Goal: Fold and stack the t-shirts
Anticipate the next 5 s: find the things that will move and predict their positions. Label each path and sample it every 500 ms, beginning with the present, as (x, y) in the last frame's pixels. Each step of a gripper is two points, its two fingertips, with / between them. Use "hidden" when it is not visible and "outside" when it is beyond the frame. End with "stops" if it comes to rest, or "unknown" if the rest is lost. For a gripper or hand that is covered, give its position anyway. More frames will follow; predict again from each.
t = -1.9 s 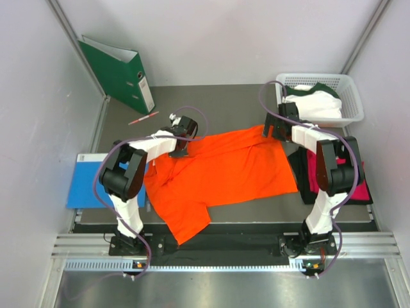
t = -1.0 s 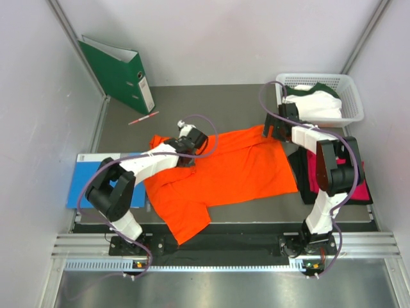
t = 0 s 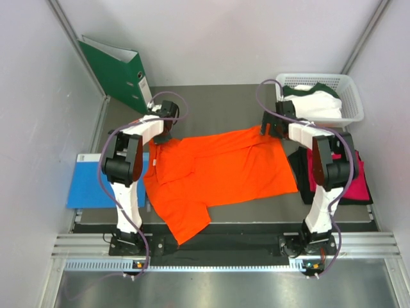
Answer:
orange t-shirt: (215, 175) (211, 168) (209, 165) (209, 165) (209, 165) (209, 165) (209, 165) (209, 165) stops
robot's left gripper: (157, 144)/(158, 144) (155, 132)/(155, 132) (149, 131)/(165, 127) (149, 143)/(171, 137) (177, 182)/(199, 184) (177, 189)/(198, 192) (177, 197)/(198, 201) (187, 205)/(202, 208) (178, 209)/(179, 210) (179, 210)/(179, 210) (189, 202)/(189, 202)
robot's right gripper: (262, 133)/(280, 137) (269, 132)/(270, 132) (265, 133)/(285, 137) (273, 136)/(293, 143) (279, 165)/(295, 170) (285, 186)/(290, 187) (283, 184)/(283, 184) (280, 180)/(280, 180) (277, 177)/(277, 177) (276, 175)/(276, 175) (274, 170)/(274, 170)

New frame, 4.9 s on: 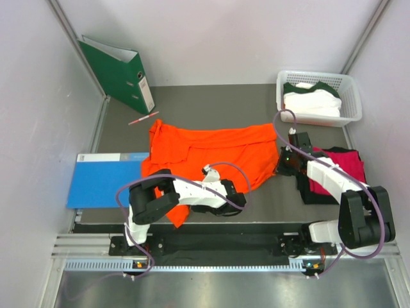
orange t-shirt: (206, 164) (207, 164) (207, 164) (206, 164) (206, 164) (206, 164) (206, 163) (206, 162) (208, 158) (209, 156) (209, 152)
robot's left gripper: (188, 203)/(188, 203) (190, 200)/(190, 200) (177, 198)/(198, 203) (161, 205)/(184, 201) (174, 220)/(191, 213) (184, 223)/(191, 220) (183, 218)/(183, 218) (167, 199)/(167, 199) (158, 173)/(158, 173) (156, 164)/(156, 164) (155, 151)/(155, 151)
robot's right gripper: (274, 172)/(274, 172) (272, 170)/(272, 170) (271, 170)/(271, 170) (269, 170)/(269, 170) (266, 168)/(266, 168) (265, 167)/(265, 167) (265, 167)/(265, 167) (266, 164)/(266, 164) (271, 161)/(271, 161) (275, 159)/(275, 159) (278, 152)/(278, 152)

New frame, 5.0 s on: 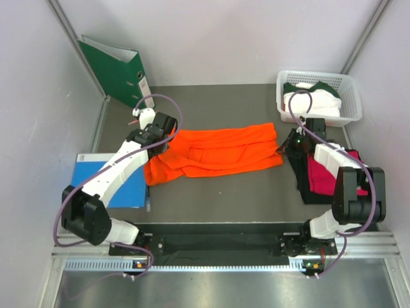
robot's left gripper: (154, 149)/(154, 149) (159, 141)/(159, 141) (157, 136)/(157, 136) (159, 131)/(160, 131) (152, 120)/(171, 115) (163, 137)/(166, 137) (172, 147)/(172, 147) (176, 141)/(176, 141) (189, 124)/(189, 124) (172, 137)/(188, 131) (172, 150)/(185, 144)
robot's right gripper: (278, 151)/(278, 151) (276, 147)/(276, 147) (274, 146)/(274, 146) (273, 140)/(279, 144) (271, 135)/(287, 145) stops

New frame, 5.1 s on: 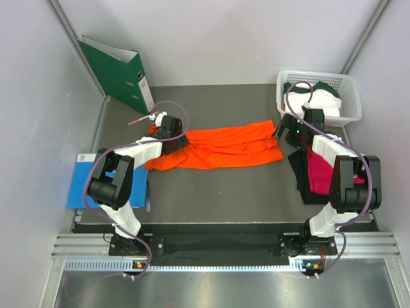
orange t-shirt: (209, 148) (209, 148) (209, 147) (211, 145) (211, 145) (211, 145) (212, 143) (217, 141) (225, 139) (222, 142) (220, 142)
robot's left gripper: (173, 149)/(186, 143) (181, 142)/(181, 142) (182, 133)/(182, 133) (179, 124)/(196, 117) (164, 146)/(182, 136) (162, 168)/(180, 158) (161, 166)/(179, 156) (164, 156)/(182, 147) (172, 131)/(190, 126) (167, 144)/(186, 139) (173, 162)/(192, 156)
robot's right gripper: (273, 136)/(290, 144) (272, 137)/(289, 145) (272, 137)/(289, 145) (265, 138)/(283, 143) (250, 114)/(270, 115) (250, 123)/(269, 123) (251, 128)/(268, 127) (264, 133)/(264, 133) (265, 149)/(268, 148) (257, 160)/(277, 159) (256, 151)/(276, 150)

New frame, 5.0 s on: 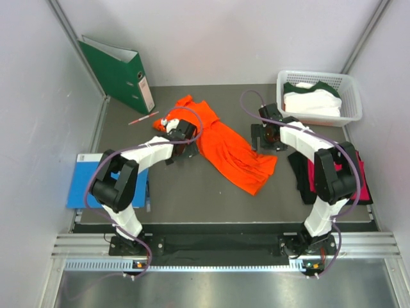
orange t-shirt: (220, 142) (220, 142) (220, 142) (217, 147) (216, 152) (214, 158) (213, 161) (217, 159) (230, 152) (236, 147) (236, 146)
robot's left gripper: (173, 161)/(192, 154) (207, 169)/(220, 164) (237, 176)/(242, 174) (232, 183)/(232, 183) (215, 199)/(215, 199) (175, 179)/(199, 174) (161, 157)/(186, 151) (167, 157)/(192, 153) (176, 162)/(200, 160) (188, 176)/(210, 176) (194, 189)/(215, 188)
robot's right gripper: (256, 150)/(276, 150) (256, 146)/(275, 146) (260, 144)/(280, 145) (256, 143)/(276, 144) (229, 130)/(245, 132) (211, 121)/(221, 124) (198, 125)/(208, 126) (211, 127)/(211, 127) (238, 118)/(238, 118) (245, 116)/(259, 120) (235, 148)/(252, 149)

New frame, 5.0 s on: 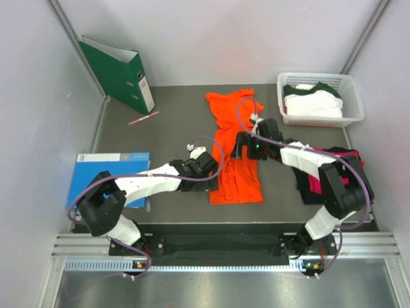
robot's left gripper: (193, 188)/(214, 187) (177, 181)/(197, 175) (175, 180)/(195, 174) (175, 182)/(195, 176) (174, 183)/(194, 177) (173, 182)/(193, 176) (172, 182)/(192, 176) (172, 182)/(191, 176) (172, 181)/(191, 176) (193, 182)/(211, 179) (219, 186)/(228, 185)
robot's right gripper: (231, 156)/(248, 156) (226, 176)/(228, 175) (228, 185)/(236, 182) (227, 186)/(235, 183) (224, 190)/(232, 187) (226, 193)/(227, 192) (228, 194)/(228, 194) (236, 194)/(236, 194) (242, 196)/(243, 196) (252, 177)/(271, 180) (255, 194)/(264, 196)

